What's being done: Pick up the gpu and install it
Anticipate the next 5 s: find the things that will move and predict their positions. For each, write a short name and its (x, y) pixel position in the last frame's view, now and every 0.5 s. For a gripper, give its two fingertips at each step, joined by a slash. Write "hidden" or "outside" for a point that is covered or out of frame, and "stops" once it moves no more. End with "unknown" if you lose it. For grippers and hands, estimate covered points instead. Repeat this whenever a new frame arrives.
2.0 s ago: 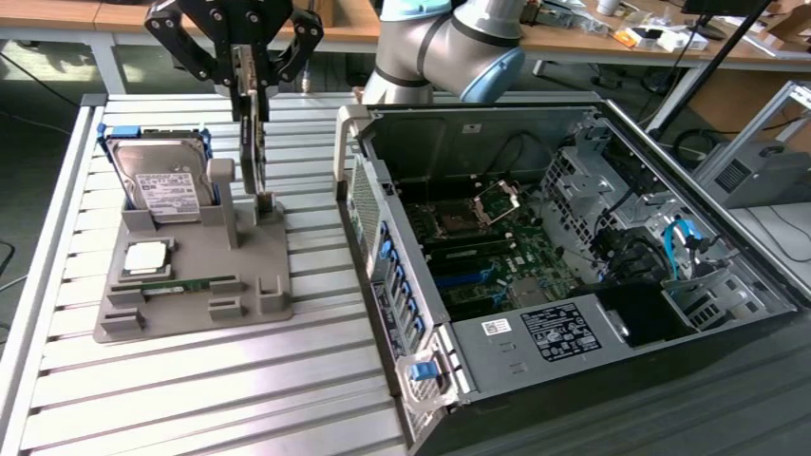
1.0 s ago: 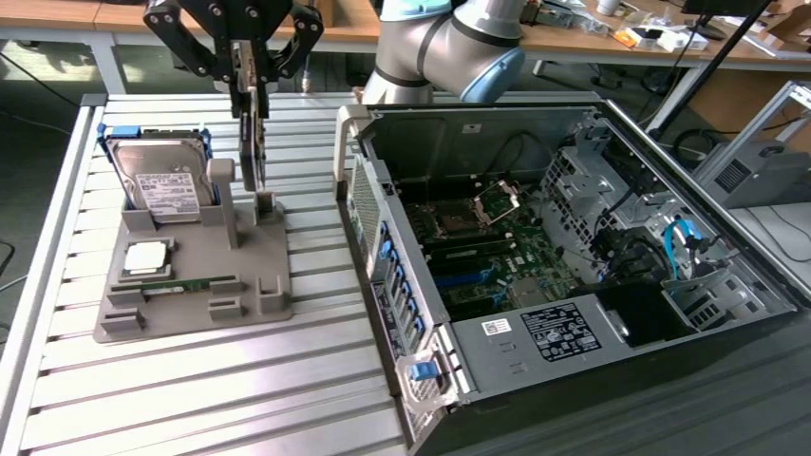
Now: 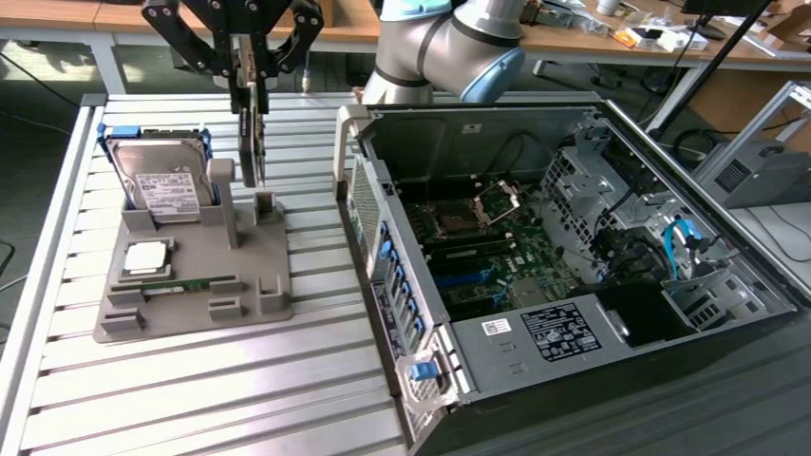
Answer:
graphics card: (250, 120) (250, 118) (250, 117) (250, 117) (253, 117) (256, 117) (260, 118) (263, 118) (267, 118) stops
gripper: (260, 108)/(241, 108) (260, 106)/(241, 106) (260, 105)/(241, 105) (261, 105)/(241, 105) (262, 106)/(243, 106) (266, 107)/(247, 106) (270, 107)/(251, 106) (273, 106)/(254, 106) (276, 106)/(257, 106) stops

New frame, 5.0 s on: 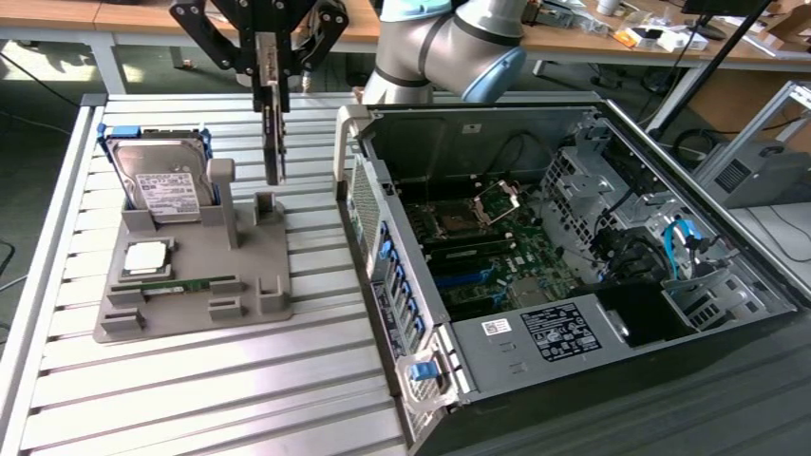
graphics card: (272, 118) (277, 117) (281, 117) (285, 117) (288, 117) (291, 117) (295, 117) (298, 117) (301, 117) stops
gripper: (282, 106)/(263, 106) (286, 106)/(268, 106) (290, 106)/(271, 106) (293, 106)/(275, 106) (296, 106)/(278, 106) (299, 106)/(281, 106) (302, 106)/(284, 106) (305, 106)/(287, 106) (309, 106)/(291, 106) stops

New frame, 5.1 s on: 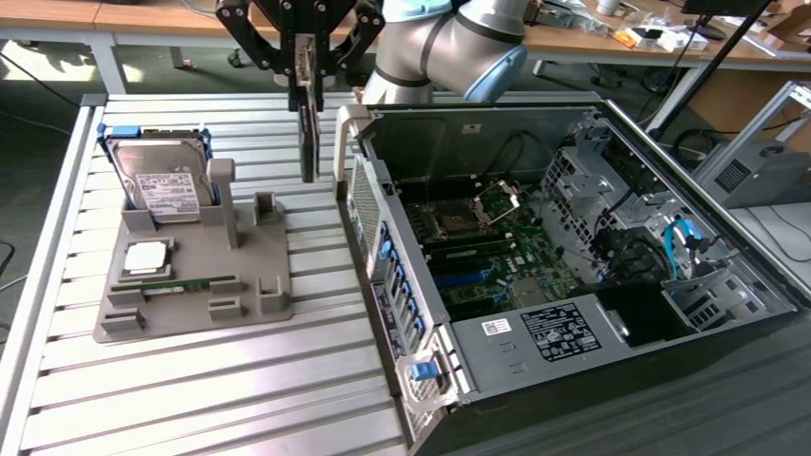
graphics card: (308, 117) (310, 117) (314, 117) (318, 117) (321, 117) (323, 117) (326, 117) (329, 117) (332, 117) (336, 117) (339, 117)
gripper: (314, 106)/(296, 106) (317, 106)/(299, 106) (320, 106)/(302, 106) (323, 106)/(305, 106) (326, 106)/(308, 106) (329, 106)/(311, 105) (331, 105)/(314, 105) (334, 105)/(317, 105) (337, 105)/(320, 105) stops

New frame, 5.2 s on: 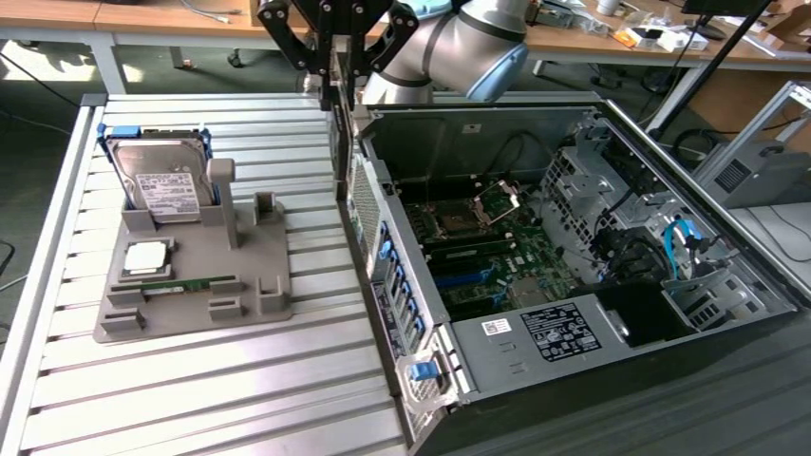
graphics card: (341, 117) (344, 117) (347, 117) (352, 116) (357, 115) (362, 115) (368, 115) (373, 115) (377, 115) (381, 115) (385, 115)
gripper: (345, 105)/(327, 105) (348, 105)/(331, 105) (351, 105)/(333, 105) (356, 105)/(339, 105) (359, 105)/(342, 105) (363, 105)/(347, 105) (371, 105)/(354, 105) (375, 105)/(359, 105) (379, 105)/(362, 104) stops

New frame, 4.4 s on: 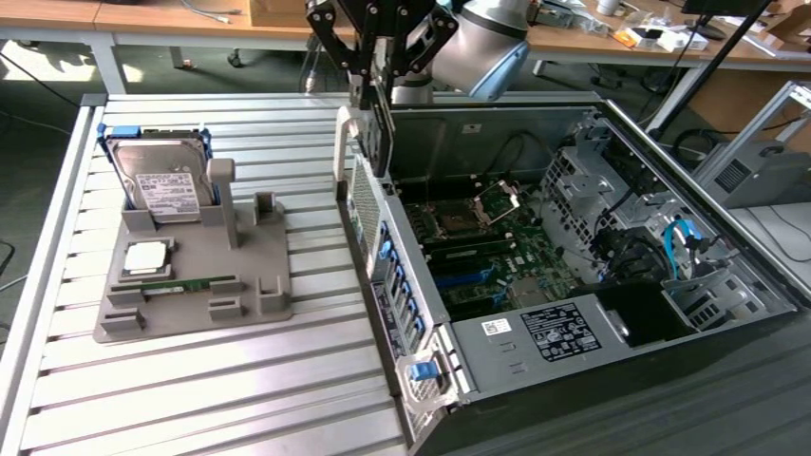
graphics card: (380, 115) (384, 115) (388, 115) (392, 115) (396, 115) (400, 115) (403, 115) (407, 115) (411, 115) (414, 115) (418, 115)
gripper: (381, 104)/(365, 104) (385, 104)/(368, 104) (389, 104)/(373, 104) (393, 104)/(377, 104) (397, 104)/(381, 104) (400, 104)/(384, 104) (403, 104)/(387, 104) (407, 104)/(391, 104) (410, 104)/(395, 104) (414, 104)/(398, 104) (417, 104)/(401, 104)

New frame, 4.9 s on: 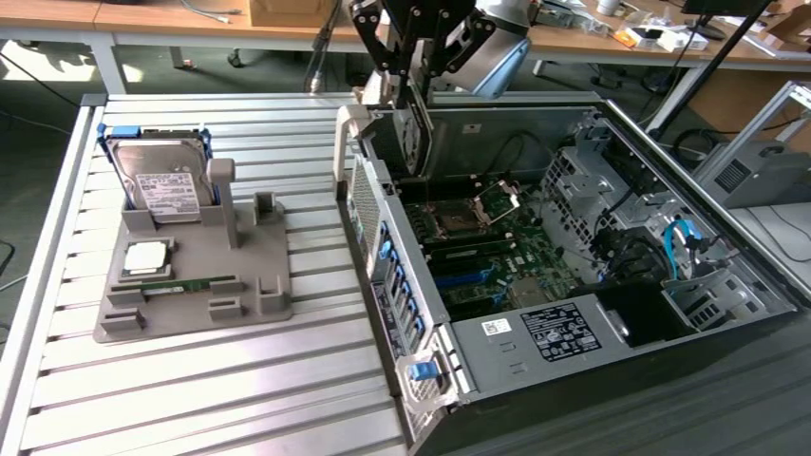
graphics card: (417, 115) (420, 115) (423, 115) (426, 115) (429, 115) (433, 115) (436, 115) (440, 115) (443, 115) (448, 115) (454, 114)
gripper: (416, 104)/(401, 104) (419, 104)/(404, 104) (423, 104)/(407, 104) (426, 104)/(410, 103) (429, 103)/(413, 103) (432, 103)/(417, 103) (435, 103)/(420, 103) (438, 103)/(423, 103) (442, 103)/(426, 103) (444, 103)/(429, 103) (450, 103)/(435, 103)

